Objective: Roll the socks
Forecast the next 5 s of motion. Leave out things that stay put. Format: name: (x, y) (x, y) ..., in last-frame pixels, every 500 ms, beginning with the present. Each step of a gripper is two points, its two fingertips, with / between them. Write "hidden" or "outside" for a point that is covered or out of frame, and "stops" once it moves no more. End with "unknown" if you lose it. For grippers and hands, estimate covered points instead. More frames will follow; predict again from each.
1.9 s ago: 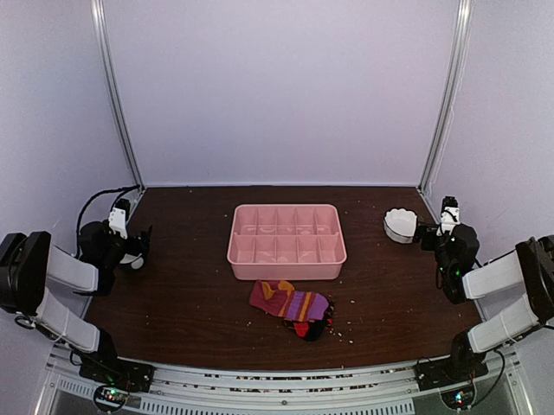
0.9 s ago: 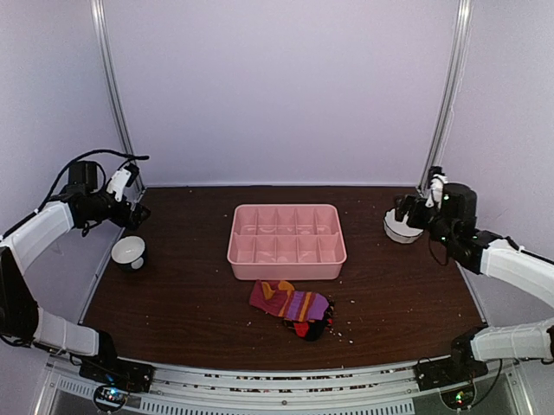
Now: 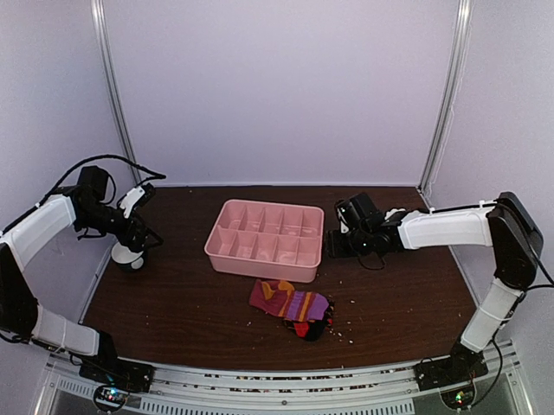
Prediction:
pink divided tray: (265, 239) (228, 232) stops
purple and maroon striped socks: (288, 300) (288, 300) (288, 300) (288, 300) (288, 294) (289, 247) (336, 247) (341, 247) stops
robot's left gripper: (148, 225)/(162, 242) (149, 228)/(162, 247) (185, 250)/(188, 276) (186, 256)/(188, 283) (177, 254)/(180, 283) (177, 254)/(180, 283) (176, 254)/(179, 283) (175, 254)/(178, 284) stops
robot's right gripper: (322, 247)/(342, 246) (282, 228)/(300, 228) (301, 268)/(322, 261) (259, 293)/(274, 283) (268, 287)/(268, 286) (292, 214)/(292, 214) (319, 213)/(335, 207) (319, 310)/(334, 300) (309, 334)/(321, 329) (310, 317)/(310, 317) (319, 324)/(329, 321)

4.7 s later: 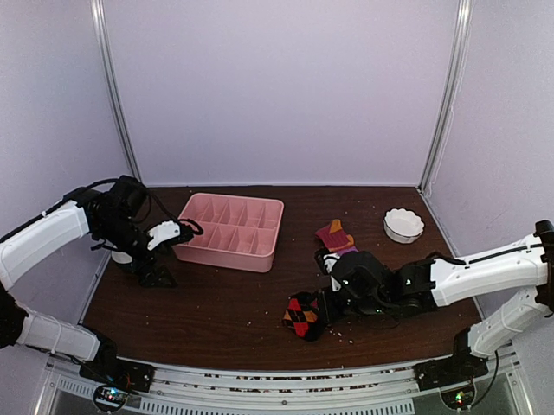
black, red and orange argyle socks: (306, 316) (303, 314) (301, 313) (298, 312) (297, 307) (278, 304) (259, 324) (293, 341) (310, 319) (295, 309) (279, 300)
robot's left gripper: (172, 255)/(176, 285) (171, 256)/(175, 287) (171, 256)/(174, 287) (167, 256)/(171, 287) (167, 256)/(171, 287) (167, 255)/(170, 287) (165, 253)/(169, 285) (182, 256)/(183, 289) (189, 251)/(191, 283) (163, 231)/(172, 261) (173, 243)/(180, 271)
robot's right gripper: (307, 304)/(318, 301) (316, 328)/(324, 326) (304, 323)/(313, 321) (298, 322)/(303, 321) (289, 283)/(290, 283) (267, 288)/(267, 288) (250, 302)/(250, 301) (333, 319)/(333, 318) (313, 272)/(313, 271) (272, 289)/(272, 288) (315, 272)/(315, 271)

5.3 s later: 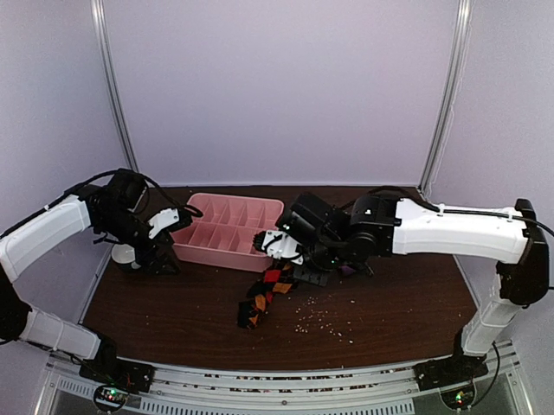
black, red and orange argyle socks: (268, 291) (292, 296) (280, 291) (291, 298) (299, 297) (301, 296) (301, 296) (301, 295) (296, 290) stops
robot's left gripper: (173, 244)/(180, 272) (171, 245)/(177, 274) (171, 247)/(177, 276) (173, 248)/(178, 277) (194, 269)/(193, 300) (212, 276)/(208, 306) (189, 258)/(190, 287) (182, 258)/(183, 289) (193, 268)/(190, 298) (246, 276)/(246, 302) (265, 281)/(268, 304)
robot's right gripper: (297, 261)/(298, 260) (296, 267)/(296, 267) (282, 262)/(282, 261) (307, 281)/(307, 281) (314, 266)/(315, 265) (316, 253)/(329, 233) (278, 310)/(291, 284) (277, 314)/(283, 303) (285, 289)/(285, 288) (295, 284)/(311, 277) (295, 277)/(314, 281)

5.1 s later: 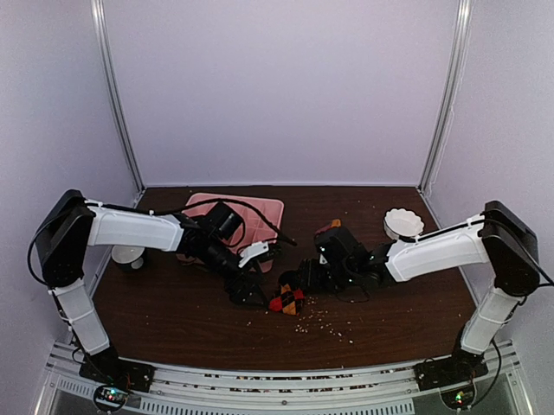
black, red and orange argyle socks: (295, 290) (289, 273) (282, 253) (285, 244) (287, 277) (289, 307) (293, 310) (292, 309) (293, 309) (293, 297) (290, 296)
robot's left gripper: (265, 281)/(268, 304) (261, 285)/(262, 309) (260, 270)/(257, 299) (268, 270)/(255, 294) (264, 272)/(252, 294) (278, 298)/(276, 311) (291, 293)/(284, 313) (291, 286)/(285, 298) (285, 293)/(284, 294) (284, 283)/(284, 284) (285, 279)/(285, 279)
robot's right gripper: (294, 277)/(313, 280) (301, 263)/(306, 264) (285, 237)/(285, 237) (295, 223)/(295, 223) (292, 267)/(292, 267) (293, 306)/(293, 306) (291, 292)/(292, 292) (294, 290)/(294, 290) (288, 296)/(299, 289) (302, 320)/(313, 311) (289, 328)/(292, 326)

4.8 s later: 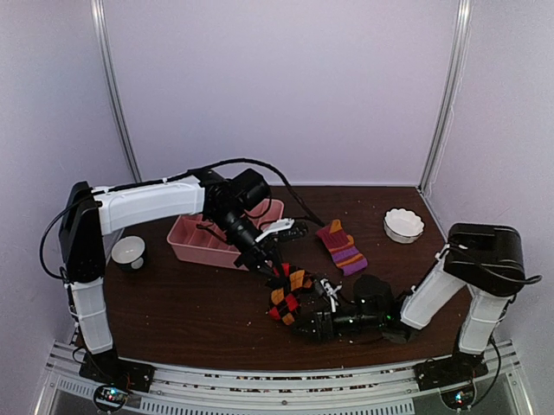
black, red and orange argyle socks: (290, 294) (290, 299) (286, 309) (291, 308) (294, 297) (294, 293) stops
robot's left gripper: (285, 280)/(285, 280) (288, 277)/(287, 277) (282, 285)/(282, 285) (297, 275)/(297, 276) (298, 271)/(299, 273) (295, 248)/(303, 280) (268, 186)/(282, 219) (242, 263)/(237, 295) (228, 285)/(220, 314) (227, 286)/(218, 316) (262, 309)/(252, 332)
robot's right gripper: (289, 327)/(295, 323) (290, 323)/(292, 322) (292, 338)/(292, 338) (293, 326)/(298, 325) (305, 321)/(315, 317) (328, 321)/(344, 313) (350, 286)/(381, 277) (301, 334)/(313, 308) (286, 333)/(290, 316) (290, 324)/(290, 323) (289, 325)/(290, 325)

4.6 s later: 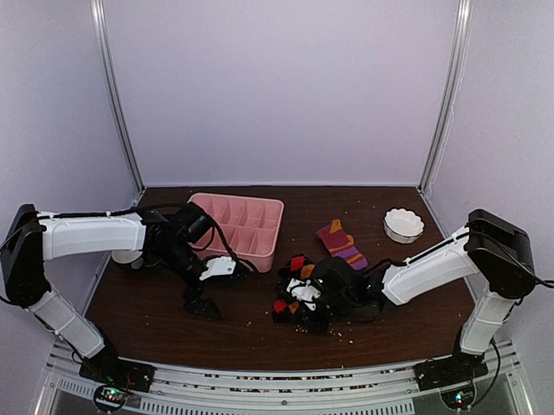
robot's left gripper: (234, 288)/(223, 319) (268, 315)/(258, 334) (279, 314)/(272, 330) (281, 305)/(273, 325) (279, 311)/(272, 329) (281, 309)/(275, 328) (276, 311)/(275, 316) (273, 310)/(273, 311) (274, 316)/(274, 317) stops
robot's right gripper: (291, 321)/(291, 320) (289, 324)/(290, 324) (283, 318)/(283, 318) (285, 320)/(286, 320) (285, 320)/(285, 320) (285, 322)/(285, 322) (286, 323)/(286, 323) (288, 322)/(291, 322) (312, 293)/(325, 285) (344, 278)/(372, 268) (308, 318)/(320, 302)

